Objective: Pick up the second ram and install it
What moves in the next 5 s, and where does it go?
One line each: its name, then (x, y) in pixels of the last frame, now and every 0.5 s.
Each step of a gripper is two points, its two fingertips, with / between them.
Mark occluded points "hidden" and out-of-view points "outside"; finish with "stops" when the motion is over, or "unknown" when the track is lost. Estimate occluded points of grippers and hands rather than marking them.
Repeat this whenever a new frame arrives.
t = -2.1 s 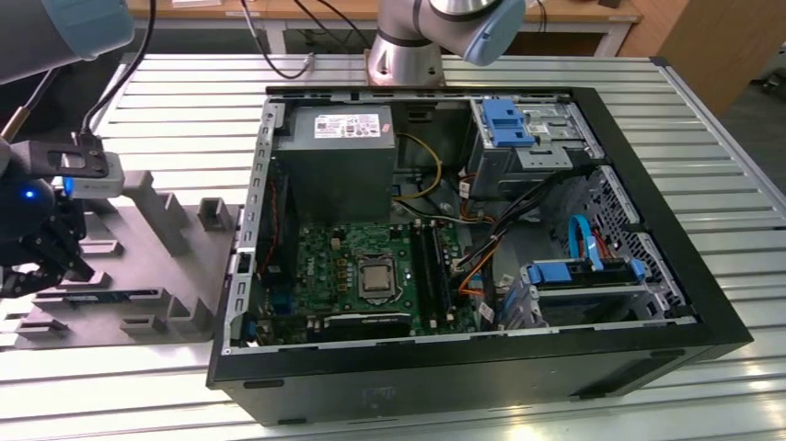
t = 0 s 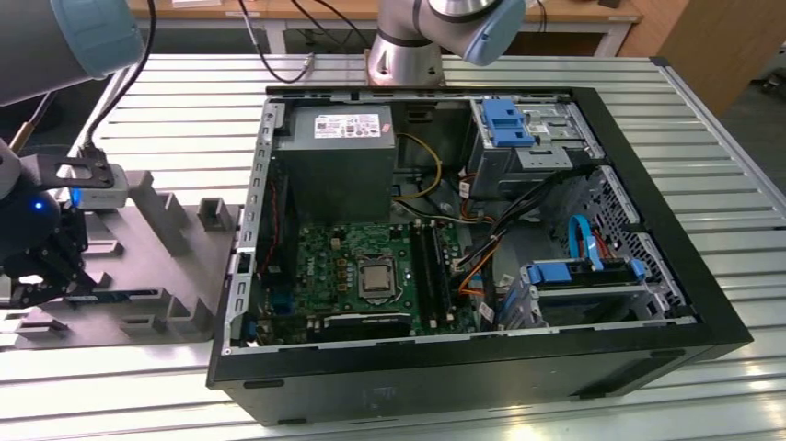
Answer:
gripper: (94, 298)/(94, 298) (95, 299)/(95, 299) (96, 299)/(96, 299) (96, 299)/(96, 299) (96, 299)/(96, 299) (97, 297)/(95, 302) (100, 289)/(92, 310) (100, 290)/(93, 311) (102, 293)/(95, 313) stops

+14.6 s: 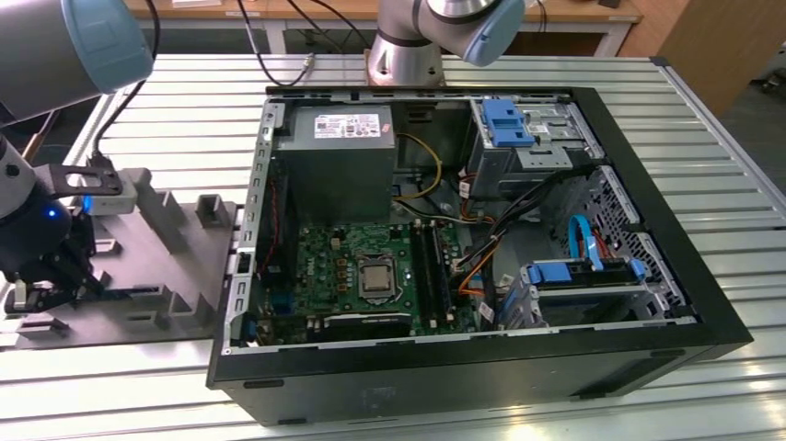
RAM stick: (100, 296) (99, 296) (96, 293) (91, 288) (87, 283) (85, 282) (85, 282) (84, 281) (81, 278) (73, 271) (63, 261)
gripper: (102, 301)/(102, 302) (102, 301)/(102, 303) (100, 300)/(100, 301) (95, 295)/(94, 297) (88, 290)/(87, 291) (87, 289)/(86, 290) (86, 289)/(86, 290) (86, 288)/(86, 290) (84, 286)/(83, 288) (76, 280)/(75, 281) (64, 271)/(64, 272)

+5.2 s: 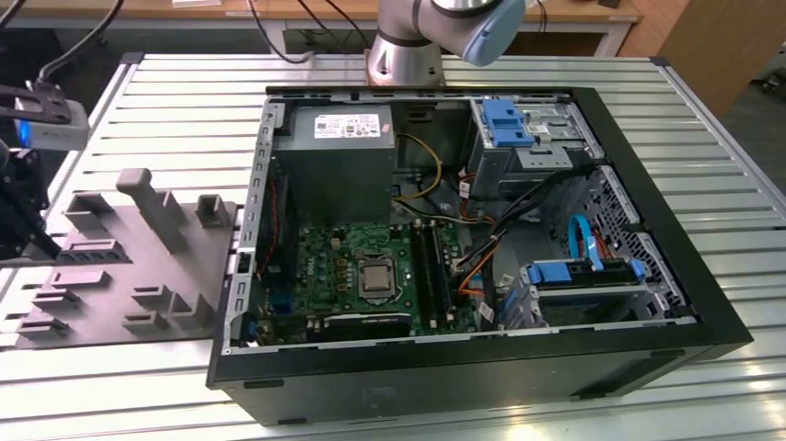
RAM stick: (59, 257) (46, 245) (33, 233) (20, 219) (9, 204) (2, 187) (0, 178) (0, 174) stops
gripper: (59, 266)/(58, 268) (46, 256)/(46, 257) (34, 244)/(33, 246) (19, 230)/(18, 232) (3, 215)/(2, 217) outside outside outside outside outside outside

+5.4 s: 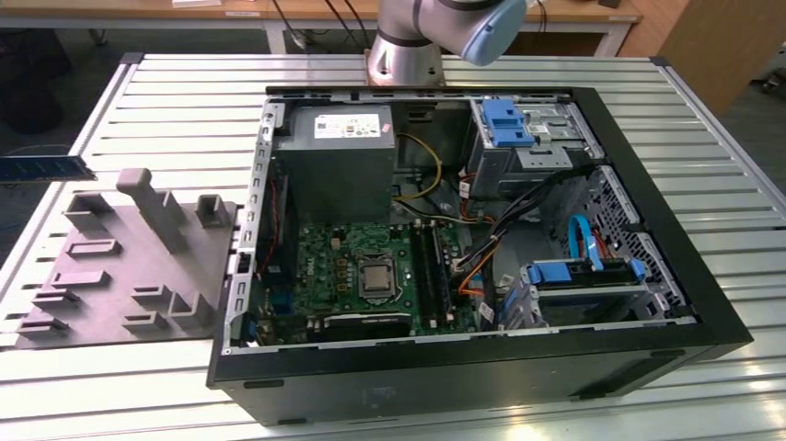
RAM stick: (2, 169) (20, 169) (38, 168) (56, 168) (75, 168) (97, 167) (119, 166) (142, 165) (165, 164) (181, 164) (196, 164)
gripper: outside (15, 180)/(14, 182) (32, 180)/(31, 181) (51, 179)/(50, 181) (74, 178)/(73, 180) (98, 177)/(97, 179) (118, 176)/(118, 178) (141, 175)/(140, 177) (162, 174)/(161, 176) (179, 174)/(179, 175) (194, 173)/(194, 175)

